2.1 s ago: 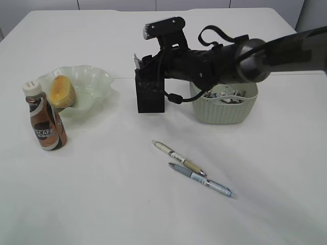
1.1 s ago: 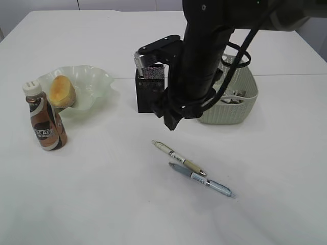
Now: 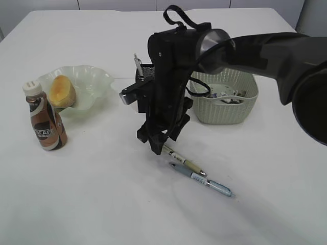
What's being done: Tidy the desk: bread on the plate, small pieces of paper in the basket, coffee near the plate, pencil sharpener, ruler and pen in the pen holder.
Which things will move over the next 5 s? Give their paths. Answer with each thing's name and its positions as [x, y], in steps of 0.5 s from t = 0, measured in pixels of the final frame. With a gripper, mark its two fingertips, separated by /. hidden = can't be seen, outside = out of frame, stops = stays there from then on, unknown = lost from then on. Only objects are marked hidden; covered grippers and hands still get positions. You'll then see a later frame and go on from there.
beige pen: [179, 158] [180, 159] [180, 159] [181, 159] [183, 158] [184, 155] [183, 156] [176, 145] [189, 128] [213, 112] [209, 56]
robot's right gripper: [156, 150]/[170, 138] [158, 160]/[172, 148] [161, 159]/[174, 147] [166, 156]/[174, 147] [170, 153]/[177, 145] [173, 150]/[175, 147] [173, 149]/[175, 146] [158, 137]/[160, 135] [175, 120]/[177, 118] [206, 106]/[209, 104] [206, 45]/[210, 44]

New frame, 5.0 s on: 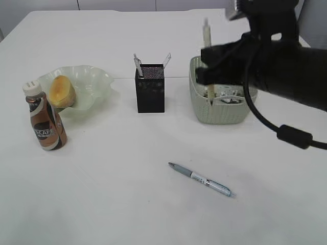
beige pen: [209, 62] [195, 23] [162, 27] [150, 41] [152, 59] [151, 69] [149, 78] stops
robot's right gripper: [205, 56]/[209, 55] outside [160, 16]/[164, 15] [151, 31]/[154, 31] [152, 48]/[155, 48] [148, 56]/[156, 55] [142, 57]/[159, 55] [156, 76]/[174, 69] [195, 117]/[212, 107] [204, 119]/[218, 106] [204, 119]/[217, 105]

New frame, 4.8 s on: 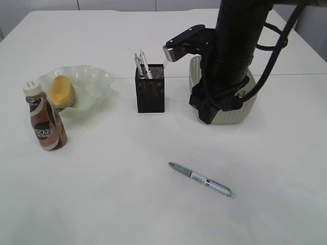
robot's right gripper: [205, 119]/[217, 105] [205, 122]/[218, 108] [211, 125]/[224, 111] [210, 123]/[226, 111] [210, 123]/[226, 111] [210, 123]/[226, 111] [210, 123]/[226, 111] [216, 138]/[230, 124] [210, 150]/[221, 135] [227, 185]/[236, 168] [216, 184]/[225, 168]

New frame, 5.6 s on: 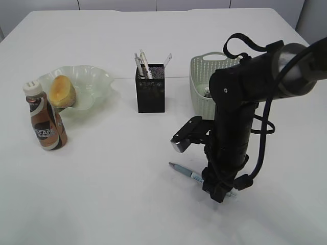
blue-grey pen: [202, 180] [202, 180] [202, 180] [202, 180] [203, 180] [202, 176] [195, 169] [194, 161] [200, 143] [208, 117] [223, 78]
robot's right gripper: [216, 199]/[224, 182] [215, 199]/[223, 183] [215, 199]/[223, 183] [215, 201]/[223, 185] [216, 194]/[219, 189] [218, 190]/[220, 186] [206, 181]/[209, 177] [203, 175]/[207, 172] [205, 167]/[211, 165] [214, 137]/[220, 135] [229, 94]/[236, 92]

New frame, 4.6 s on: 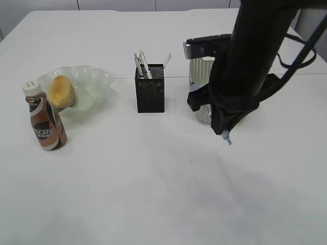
blue-grey pen: [209, 112] [227, 69] [225, 65] [211, 68] [193, 69] [163, 62] [126, 44] [95, 29] hidden hidden hidden
robot's left gripper: outside outside outside outside outside outside outside outside outside outside outside/[57, 1]
robot's right gripper: [216, 127]/[222, 125] [232, 90]/[239, 88] [231, 87]/[238, 85] [214, 90]/[221, 90] [195, 90]/[202, 91] [162, 82]/[170, 86] [116, 50]/[126, 59] [80, 4]/[90, 20] outside stops

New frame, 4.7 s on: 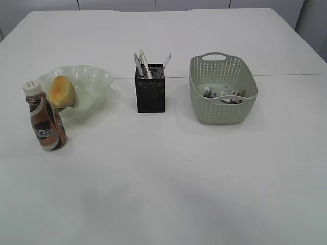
robot's left gripper: outside [66, 15]/[74, 30] outside/[88, 9] outside/[93, 13] outside outside outside outside outside outside outside

